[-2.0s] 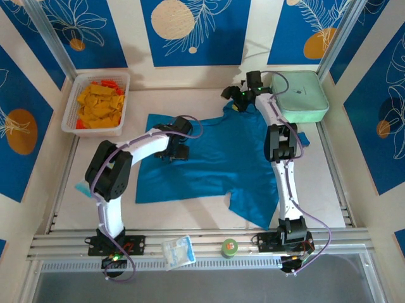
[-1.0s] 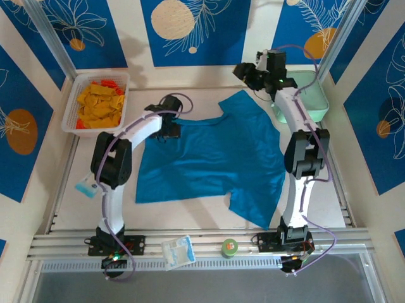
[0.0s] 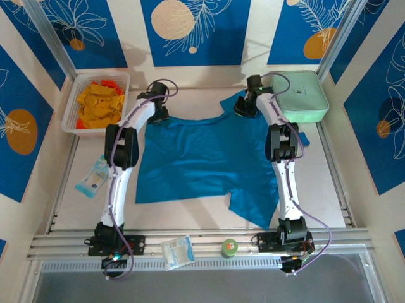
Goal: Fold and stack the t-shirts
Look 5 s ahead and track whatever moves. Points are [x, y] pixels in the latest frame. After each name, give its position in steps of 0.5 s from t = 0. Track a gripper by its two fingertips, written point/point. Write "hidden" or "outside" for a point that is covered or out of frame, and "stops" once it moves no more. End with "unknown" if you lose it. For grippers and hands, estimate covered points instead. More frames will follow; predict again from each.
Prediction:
blue t-shirt: [216, 159] [216, 156] [216, 154] [216, 154] [216, 154] [217, 150] [217, 147] [217, 144] [218, 141] [217, 146] [217, 154]
robot's left gripper: [153, 121]/[162, 119] [151, 120]/[160, 117] [150, 113]/[166, 108] [152, 149]/[168, 145] [156, 176]/[169, 174] [155, 171]/[168, 169] [153, 157]/[165, 156] [159, 122]/[173, 120] [159, 124]/[171, 122] [156, 132]/[167, 131] [154, 146]/[165, 144]
robot's right gripper: [238, 113]/[238, 113] [245, 111]/[245, 111] [243, 104]/[249, 108] [264, 145]/[272, 148] [260, 174]/[265, 175] [257, 170]/[258, 170] [257, 157]/[257, 157] [255, 112]/[258, 113] [256, 115]/[258, 115] [259, 123]/[260, 123] [264, 139]/[264, 139]

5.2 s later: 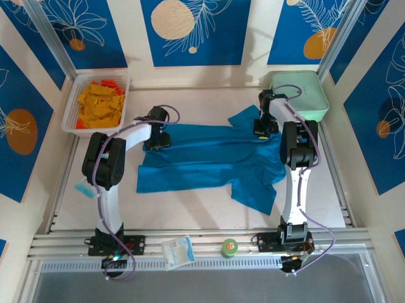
robot's left gripper: [153, 147]/[165, 145] [144, 114]/[157, 113] [145, 123]/[157, 123] [147, 122]/[157, 122] [148, 122]/[156, 122] [145, 118]/[155, 118] [144, 119]/[155, 119] [146, 125]/[156, 125] [151, 124]/[151, 124] [150, 129]/[150, 129] [151, 135]/[152, 135]
robot's right gripper: [263, 138]/[264, 138] [258, 119]/[262, 120] [254, 138]/[257, 139] [254, 141]/[256, 142] [255, 143]/[257, 143] [255, 144]/[257, 144] [254, 144]/[256, 145] [254, 146]/[256, 146] [252, 140]/[257, 141] [255, 115]/[264, 116] [261, 124]/[263, 124]

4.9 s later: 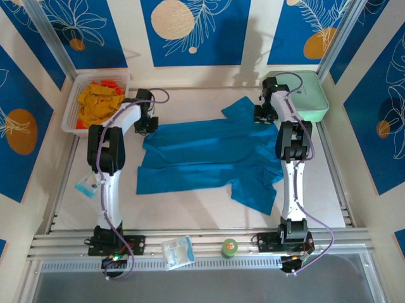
blue t-shirt: [216, 155] [215, 158] [214, 161] [214, 161] [214, 161] [213, 160] [213, 159] [220, 161] [230, 164] [232, 169] [210, 174]
robot's left gripper: [152, 132]/[152, 132] [150, 133]/[151, 133] [150, 135]/[151, 135] [150, 135]/[151, 135] [151, 135]/[151, 135] [151, 135]/[151, 135] [149, 128]/[149, 128] [133, 100]/[134, 100] [99, 99]/[100, 99] [60, 127]/[60, 127] [83, 111]/[84, 111]
robot's right gripper: [258, 123]/[265, 123] [257, 140]/[258, 140] [247, 143]/[257, 145] [266, 126]/[276, 128] [265, 132]/[272, 134] [270, 133]/[270, 133] [267, 127]/[267, 127] [290, 91]/[290, 91] [351, 92]/[352, 92] [397, 136]/[397, 136] [340, 92]/[340, 92]

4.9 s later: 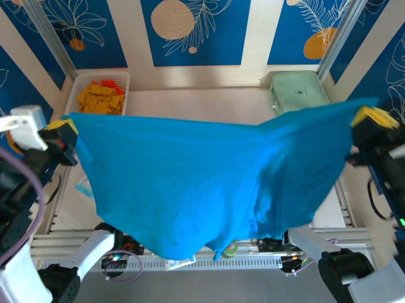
blue t-shirt: [211, 177] [202, 157] [211, 139] [211, 139] [211, 144] [210, 149] [210, 153] stops
robot's left gripper: [71, 117]/[72, 117] [122, 104]/[122, 104] [146, 97]/[147, 97] [145, 99]/[145, 99] [143, 114]/[144, 114] [140, 130]/[149, 130] [132, 122]/[148, 122] [147, 112]/[153, 113] [153, 131]/[154, 131] [148, 132]/[148, 132] [148, 132]/[148, 132]
robot's right gripper: [365, 104]/[365, 104] [298, 80]/[298, 80] [273, 74]/[273, 74] [266, 88]/[266, 88] [269, 109]/[269, 109] [265, 139]/[267, 139] [256, 149]/[263, 151] [249, 117]/[255, 119] [243, 121]/[246, 122] [240, 126]/[244, 128] [241, 122]/[247, 124]

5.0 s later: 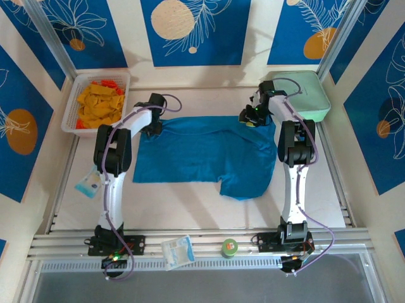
robot's left gripper: [148, 132]/[148, 132] [148, 132]/[148, 132] [148, 132]/[148, 132] [148, 132]/[148, 132] [148, 129]/[149, 130] [147, 129]/[147, 129] [148, 152]/[149, 152] [146, 159]/[146, 159] [145, 145]/[151, 147] [131, 167]/[140, 166] [131, 179]/[140, 175]
robot's right gripper: [241, 122]/[247, 124] [239, 122]/[245, 125] [240, 125]/[241, 125] [240, 129]/[240, 129] [231, 147]/[233, 147] [234, 136]/[238, 137] [260, 143]/[261, 143] [269, 139]/[269, 139] [266, 136]/[272, 137] [261, 150]/[270, 151] [256, 151]/[265, 152]

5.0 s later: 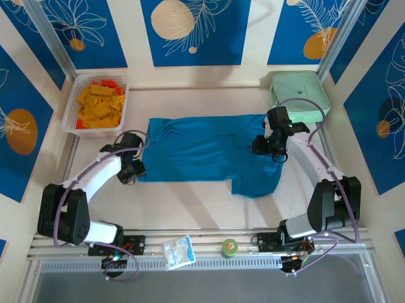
robot's left gripper: [131, 179]/[140, 175] [133, 181]/[142, 176] [137, 180]/[140, 179] [138, 179]/[139, 179] [139, 178]/[140, 178] [147, 166]/[147, 166] stops
robot's right gripper: [256, 151]/[266, 152] [255, 152]/[265, 153] [253, 149]/[262, 149] [246, 146]/[254, 137] [260, 209]/[259, 197] [253, 205]/[251, 195] [247, 192]/[247, 192] [244, 207]/[244, 199] [259, 221]/[257, 213] [258, 222]/[256, 213] [256, 217]/[256, 217]

